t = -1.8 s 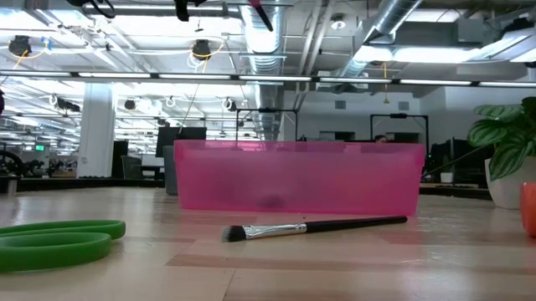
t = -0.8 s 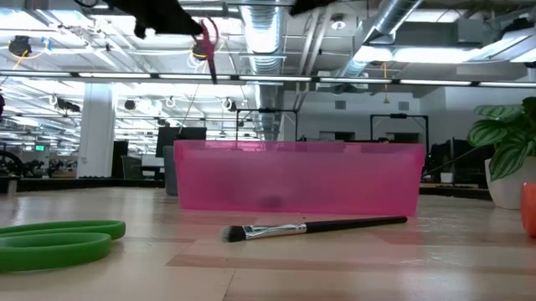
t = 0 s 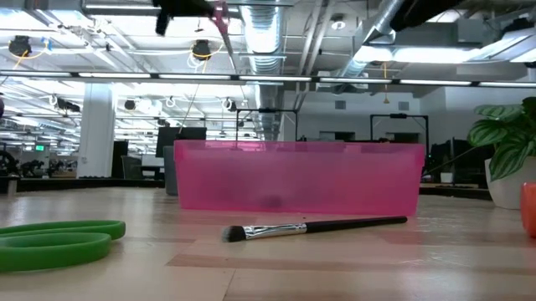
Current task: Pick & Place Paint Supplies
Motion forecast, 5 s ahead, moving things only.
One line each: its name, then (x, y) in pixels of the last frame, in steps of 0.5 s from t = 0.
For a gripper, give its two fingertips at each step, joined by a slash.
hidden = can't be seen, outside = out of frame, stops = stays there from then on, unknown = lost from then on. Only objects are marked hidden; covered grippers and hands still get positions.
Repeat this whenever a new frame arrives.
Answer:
pink scissors: (224, 30) (219, 70) (204, 114) (200, 131) (196, 148) (198, 154) (199, 154) hidden hidden hidden hidden
robot's left gripper: (213, 13)/(213, 12) (212, 60)/(212, 59) (195, 108)/(195, 108) (185, 127)/(185, 126) (188, 139)/(188, 138) (192, 146)/(192, 145) (193, 144)/(193, 142) (194, 146)/(195, 142) (195, 141)/(197, 138) (195, 141)/(197, 138) (195, 144)/(201, 129)
robot's right gripper: (413, 23)/(399, 28) (429, 37)/(413, 40) (429, 36)/(414, 41) (424, 40)/(410, 44) (417, 53)/(405, 55) stops

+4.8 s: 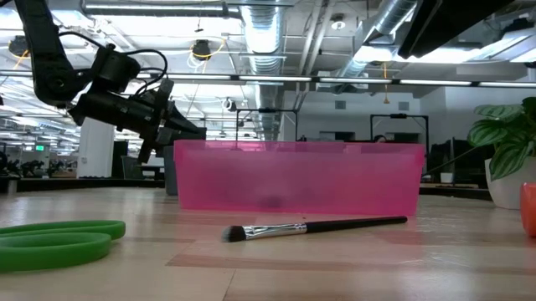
robot's left gripper: (196, 142)/(200, 132) (194, 145)/(202, 129) (198, 135)/(203, 118) (194, 63)/(184, 40) (183, 24)/outside outside outside outside outside outside outside
robot's right gripper: (418, 55)/(406, 57) (418, 56)/(406, 57) (422, 57)/(410, 58) (423, 58)/(411, 59) (427, 58)/(412, 59) (426, 58)/(411, 59) (425, 57)/(415, 60) (511, 53)/(492, 64) outside outside outside

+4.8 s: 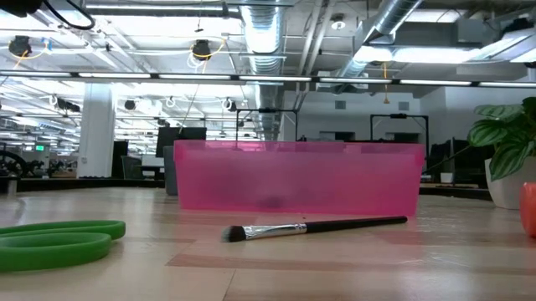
tool with orange and black handle: (530, 209) (530, 209) (529, 209) (524, 179) (513, 102) hidden hidden hidden hidden hidden hidden
robot's right gripper: outside outside outside outside outside (473, 19)/(456, 27) outside outside outside outside outside

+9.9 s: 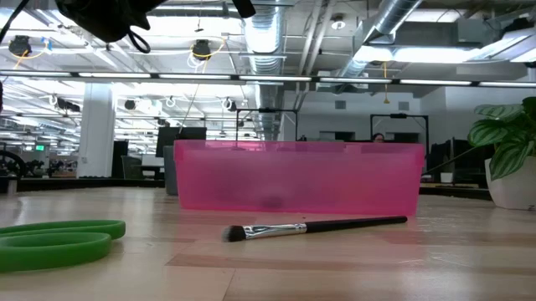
tool with orange and black handle: hidden hidden hidden (302, 48) (311, 73) (319, 107) (318, 123) (315, 124) (329, 140) (333, 147) (332, 149)
robot's left gripper: outside outside (271, 28)/(272, 14) (212, 13)/outside (208, 13)/outside (208, 12)/outside (207, 13)/outside (206, 20)/(197, 5) (201, 11)/outside stops
robot's right gripper: outside outside outside (310, 6)/(315, 4) (315, 64)/(321, 66) (317, 94)/(322, 95) (317, 114)/(321, 115) (313, 111)/(317, 112) (329, 128)/(332, 128) (333, 133)/(337, 134) (329, 134)/(332, 135)

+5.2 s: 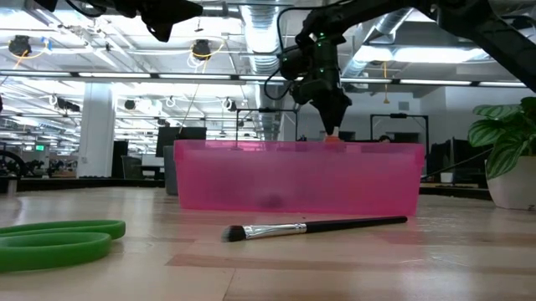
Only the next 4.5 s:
tool with orange and black handle: (333, 150) (336, 159) (336, 162) (336, 162) hidden hidden hidden hidden hidden hidden
robot's left gripper: (201, 9)/outside (202, 8)/outside (202, 8)/outside (202, 8)/outside (202, 8)/outside (201, 10)/outside (199, 10)/outside (192, 22)/(176, 4) stops
robot's right gripper: (330, 134)/(333, 135) (329, 146)/(332, 147) (328, 147)/(332, 148) (328, 147)/(332, 148) (326, 147)/(331, 148) (320, 135)/(326, 136) (297, 113)/(293, 116) (283, 121)/(280, 122) (279, 138)/(276, 138) (277, 140)/(277, 141)

